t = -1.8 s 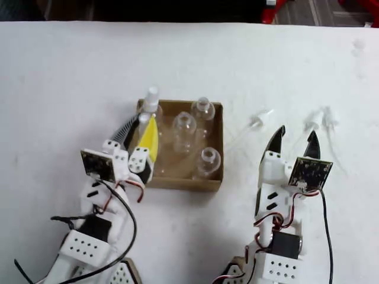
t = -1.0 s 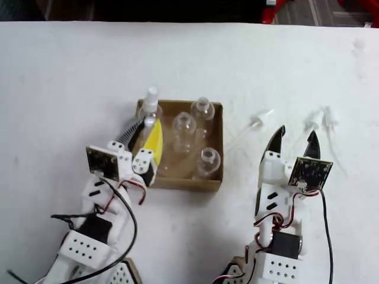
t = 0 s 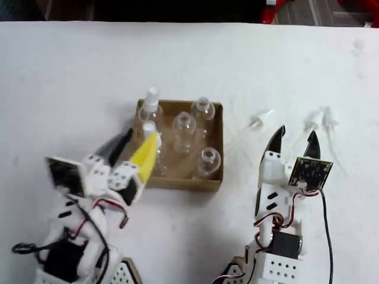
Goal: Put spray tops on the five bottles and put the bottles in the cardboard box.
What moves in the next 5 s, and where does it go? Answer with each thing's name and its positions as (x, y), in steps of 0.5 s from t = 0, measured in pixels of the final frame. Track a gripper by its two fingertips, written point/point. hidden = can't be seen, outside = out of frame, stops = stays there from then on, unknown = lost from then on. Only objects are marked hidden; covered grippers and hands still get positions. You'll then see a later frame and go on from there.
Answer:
white spray top: (258, 121) (258, 121) (258, 121) (258, 121) (258, 121) (258, 121) (258, 121) (258, 121) (258, 121) (262, 114) (279, 80)
left gripper: (131, 128)/(156, 132) (102, 134)/(125, 134) (72, 141)/(94, 135) (60, 143)/(82, 136) (85, 143)/(108, 141) (93, 147)/(117, 146) (96, 147)/(119, 146) stops
right gripper: (284, 125)/(313, 131) (276, 125)/(306, 129) (269, 124)/(298, 126) (266, 124)/(296, 125) (269, 118)/(299, 120) (272, 112)/(304, 112) (273, 109)/(303, 112) (269, 108)/(296, 114) (262, 109)/(284, 118) (265, 107)/(278, 113) (283, 72)/(297, 79)

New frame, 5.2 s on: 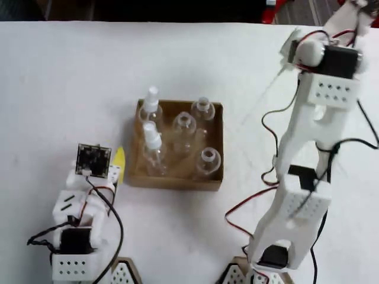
white spray top: (286, 67) (285, 66) (236, 80) (210, 75) (185, 70) (180, 71) (179, 74) (178, 71) (177, 72) (180, 72) (183, 72)
right gripper: (290, 58)/(304, 65) (288, 51)/(304, 58) (225, 75)/(244, 73) (199, 69)/(218, 64) (174, 63)/(192, 54) (168, 64)/(186, 56) (168, 67)/(185, 59) (166, 64)/(184, 56) (166, 65)/(184, 57) (169, 65)/(186, 57) (172, 64)/(189, 56)

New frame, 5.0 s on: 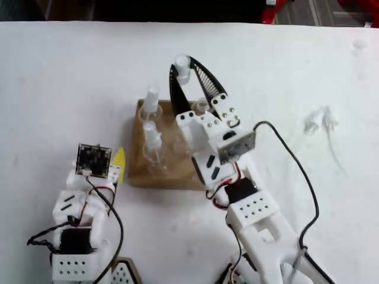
white spray top: (183, 72) (186, 74) (184, 89) (183, 102) (185, 106) (187, 109) (189, 111) (192, 116) (193, 117) (193, 117) (192, 125)
clear plastic bottle: (184, 133) (184, 133) (185, 133) (186, 133) (188, 133) (189, 133) (190, 135) (191, 137) (192, 137) (192, 137) hidden
right gripper: (172, 64)/(189, 56) (176, 67)/(193, 59) (175, 82)/(190, 74) (174, 95)/(189, 88) (176, 99)/(190, 93) (178, 103)/(192, 97) (180, 104)/(193, 98) (182, 108)/(203, 97) (182, 107)/(204, 97) (181, 105)/(202, 98) (179, 106)/(188, 104)

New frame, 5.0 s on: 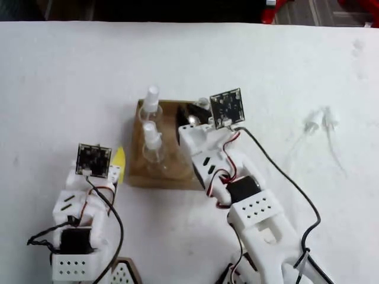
white spray top: (313, 123) (313, 123) hidden hidden hidden hidden hidden hidden hidden hidden (266, 50)
right gripper: (179, 106)/(188, 104) (178, 105)/(187, 102) (278, 66)/(290, 66) (292, 84)/(306, 87) (305, 102)/(323, 108) (311, 112)/(330, 120) (309, 113)/(326, 120) (309, 114)/(323, 121) (307, 100)/(320, 106) (304, 76)/(317, 82) (269, 41)/(285, 44)

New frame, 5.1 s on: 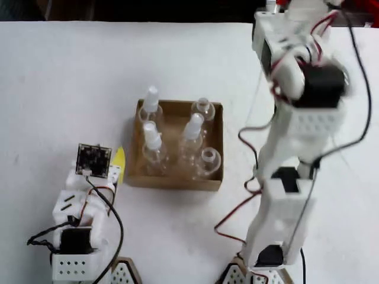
white spray top: (266, 50) (275, 69) (264, 54) (242, 31) (219, 26) (204, 40) (200, 53) (201, 59) (201, 66) (200, 75) (200, 76)
clear plastic bottle: (203, 117) (203, 117) (203, 117) (203, 117) (203, 117) (203, 117) (201, 119) (198, 123) stops
right gripper: (262, 34)/(279, 37) (266, 50)/(287, 48) (256, 35)/(276, 34) (234, 15)/(252, 13) (210, 12)/(228, 8) (194, 27)/(210, 21) (190, 40)/(205, 34) (192, 47)/(206, 41) (192, 54)/(205, 48) (191, 64)/(205, 59) (191, 65)/(204, 59)

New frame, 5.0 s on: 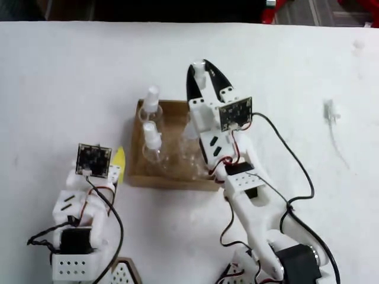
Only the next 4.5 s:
white spray top: (200, 76) hidden hidden (198, 104) stops
white spray top: (332, 115) (332, 115) (332, 115) (332, 115) hidden hidden hidden hidden hidden (302, 52)
right gripper: (191, 65)/(204, 59) (193, 65)/(204, 61) (195, 65)/(204, 62) (260, 55)/(274, 54) (322, 83)/(337, 87) (325, 107)/(341, 112) (325, 109)/(338, 113) (313, 82)/(327, 86) (301, 43)/(321, 44) (285, 30)/(309, 30)

